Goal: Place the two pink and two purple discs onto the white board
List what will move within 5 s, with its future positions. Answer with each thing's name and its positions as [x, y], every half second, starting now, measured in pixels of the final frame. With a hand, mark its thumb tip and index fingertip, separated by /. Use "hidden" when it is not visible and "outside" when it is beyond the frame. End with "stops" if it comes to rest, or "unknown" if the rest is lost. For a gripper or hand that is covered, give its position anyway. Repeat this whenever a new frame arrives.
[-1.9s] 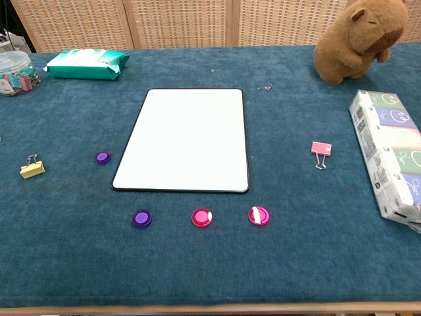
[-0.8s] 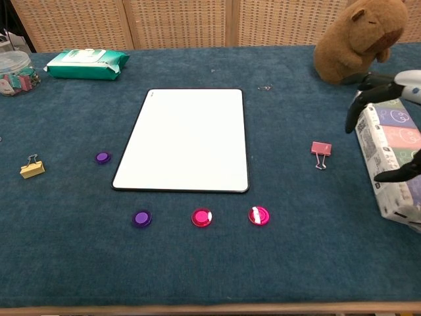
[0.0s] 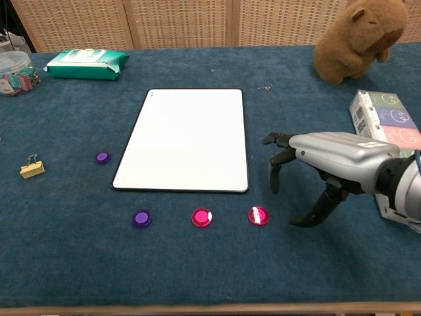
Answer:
pink disc: [259, 216] [259, 216] [259, 216] [259, 216] [259, 209] [246, 184] [232, 178] [223, 174] hidden hidden hidden
right robot hand: [291, 222]/[275, 192] [282, 229]/[266, 200] [271, 229]/[257, 201] [264, 229]/[253, 204] [262, 221]/[253, 201] [250, 196]/[241, 175] [235, 185]/[222, 162] [220, 175]/[203, 149] [200, 228]/[182, 203] [201, 231]/[181, 204] [205, 228]/[185, 201]

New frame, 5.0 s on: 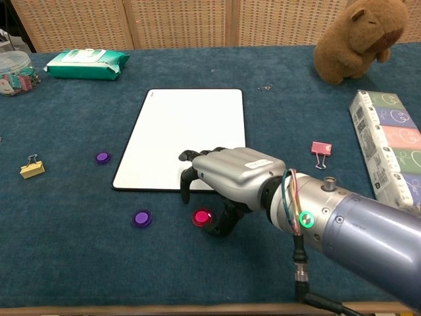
pink disc: [202, 217] [202, 217] [203, 216] [217, 154] [227, 145] [230, 150] stops
left robot hand: outside outside outside outside outside outside outside outside [19, 188]/[73, 137] [71, 207]/[114, 167] [116, 224]/[149, 193]
right robot hand: [205, 228]/[185, 201] [206, 233]/[190, 208] [205, 229]/[195, 209] [217, 165]/[211, 148] [227, 154]/[222, 139] [233, 152]/[225, 137] [283, 128]/[269, 109] outside outside outside outside

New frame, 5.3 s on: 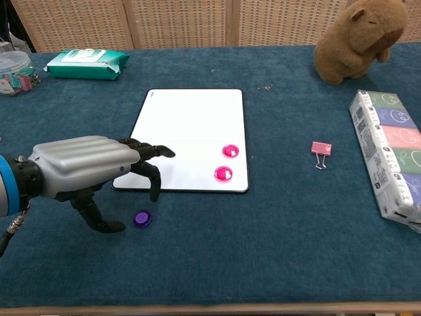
purple disc: [142, 219] [142, 219] [141, 219] [136, 217] [133, 201] [138, 178] [143, 168] [147, 172] stops
left robot hand: [123, 227]/[153, 199] [129, 233]/[158, 205] [132, 233]/[158, 209] [132, 230]/[147, 212] [129, 214]/[143, 197] [135, 190]/[148, 174] [140, 178]/[153, 162] [131, 168]/[151, 150] [107, 161]/[127, 140] [97, 164]/[116, 143] [97, 167]/[113, 148]

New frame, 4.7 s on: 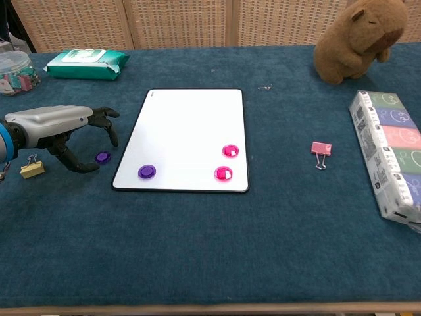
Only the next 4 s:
purple disc: [103, 157] [103, 157] [101, 160] [99, 157] [123, 142] [144, 137] [150, 144] [153, 148] [154, 149]
left robot hand: [98, 166]/[116, 145] [97, 169]/[111, 149] [97, 169]/[106, 155] [95, 165]/[105, 151] [119, 150]/[129, 137] [139, 144]/[150, 132] [145, 150]/[155, 138] [148, 153]/[164, 134] [118, 136]/[139, 86]

